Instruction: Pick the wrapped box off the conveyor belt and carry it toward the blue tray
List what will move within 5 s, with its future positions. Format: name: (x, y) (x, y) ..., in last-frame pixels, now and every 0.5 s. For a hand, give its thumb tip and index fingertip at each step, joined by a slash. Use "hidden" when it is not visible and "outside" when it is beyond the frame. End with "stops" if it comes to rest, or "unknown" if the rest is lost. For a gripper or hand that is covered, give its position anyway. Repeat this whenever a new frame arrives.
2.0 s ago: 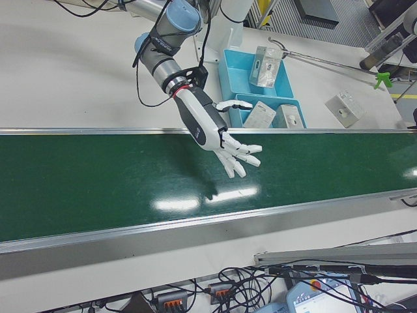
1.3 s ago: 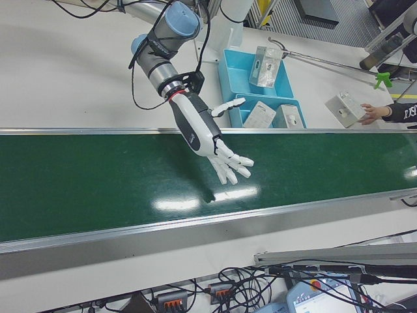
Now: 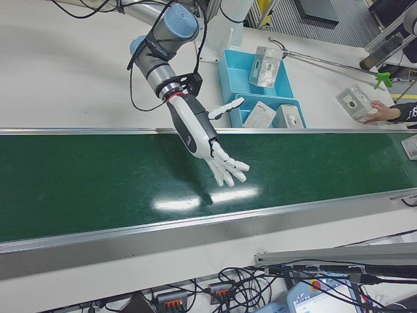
large wrapped white box: (416, 145) (416, 144) (415, 143) (411, 142) (407, 142) (401, 142) (396, 142) (390, 142) (384, 142) (378, 142) (370, 142)
small white printed box: (356, 103) (363, 100) (373, 97) (391, 94) (398, 91) (398, 90) (397, 88) (392, 91) (385, 96) (380, 100) (379, 100)
human hand: (364, 123)/(370, 102) (374, 100)/(372, 97) (382, 83)/(374, 94) (382, 84)/(374, 96) (381, 85)/(374, 97) (380, 85)/(374, 97) (379, 86)/(373, 98) (382, 91)/(378, 93) (385, 96)/(383, 87) (388, 100)/(387, 83) (389, 101)/(389, 84)

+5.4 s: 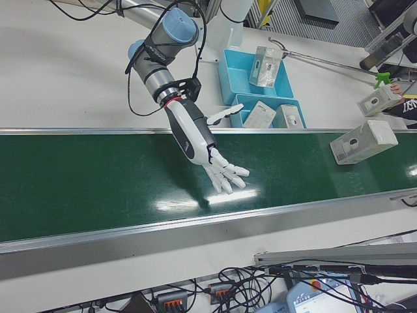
large wrapped white box: (364, 142) (356, 142) (348, 142) (341, 143) (332, 143) (322, 143) (313, 143) (304, 143) (294, 143) (283, 143) (273, 143)

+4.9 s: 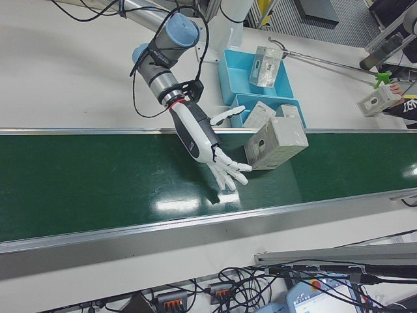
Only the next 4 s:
large wrapped white box: (276, 143) (266, 142) (256, 141) (246, 140) (246, 136) (276, 111) (305, 87) (314, 83) (320, 81)
white five-fingered robot hand: (244, 108)/(251, 169) (244, 109)/(251, 170) (244, 111)/(250, 170) (244, 112)/(250, 171) (238, 117)/(252, 156) (263, 96)/(281, 128) (287, 76)/(309, 102) (297, 73)/(322, 99) (304, 71)/(332, 97)

